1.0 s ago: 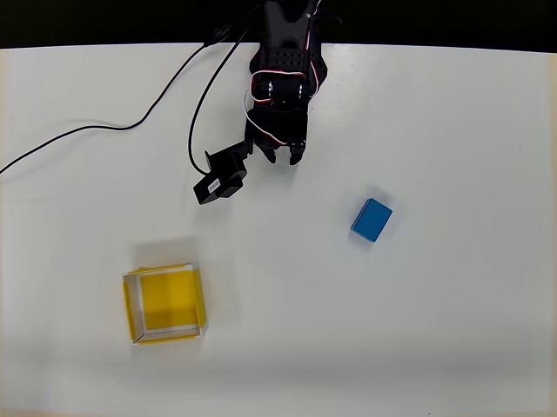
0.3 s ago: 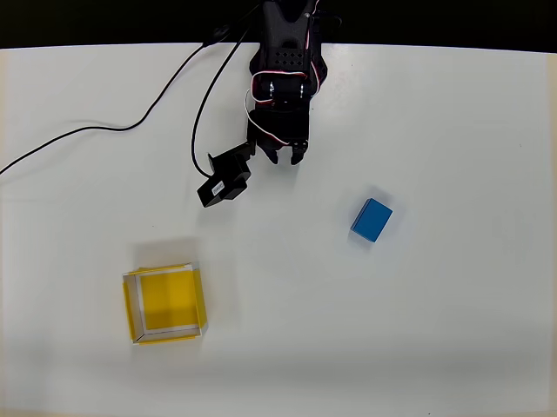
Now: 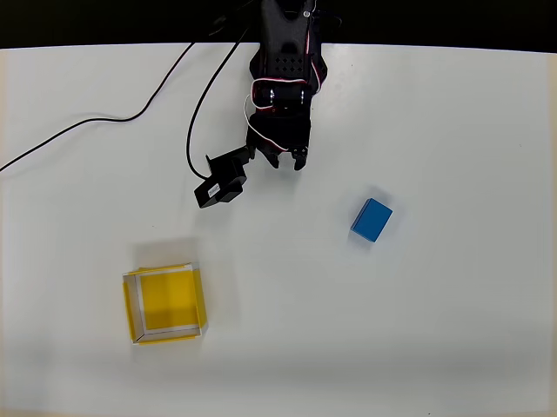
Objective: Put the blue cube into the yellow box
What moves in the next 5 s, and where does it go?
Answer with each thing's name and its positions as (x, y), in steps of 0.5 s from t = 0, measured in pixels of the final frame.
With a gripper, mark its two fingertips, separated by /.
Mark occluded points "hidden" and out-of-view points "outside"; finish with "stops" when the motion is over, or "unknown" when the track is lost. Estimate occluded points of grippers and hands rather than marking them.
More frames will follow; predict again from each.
blue cube: (372, 220) (372, 220) (372, 220) hidden (372, 220) (372, 220) (356, 225) (278, 246) (201, 268) (151, 291) (144, 315)
gripper: (278, 166)/(290, 168) (303, 224)/(339, 237) (345, 233)/(385, 256) (350, 220)/(387, 242) (356, 211)/(392, 231) (360, 210)/(387, 225) (358, 210)/(378, 219) (315, 242)/(337, 252) (201, 271)/(222, 284) (136, 283)/(155, 297) (134, 313)/(154, 327)

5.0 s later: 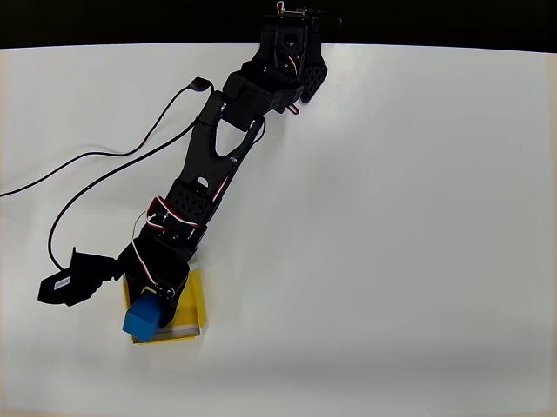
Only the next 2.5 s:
blue cube: (144, 315) (156, 297) (161, 289) stops
gripper: (134, 313)/(154, 327) (142, 316)/(164, 330) (135, 323)/(161, 340) (198, 296)/(215, 302) (259, 231)/(273, 233) (266, 189)/(279, 190)

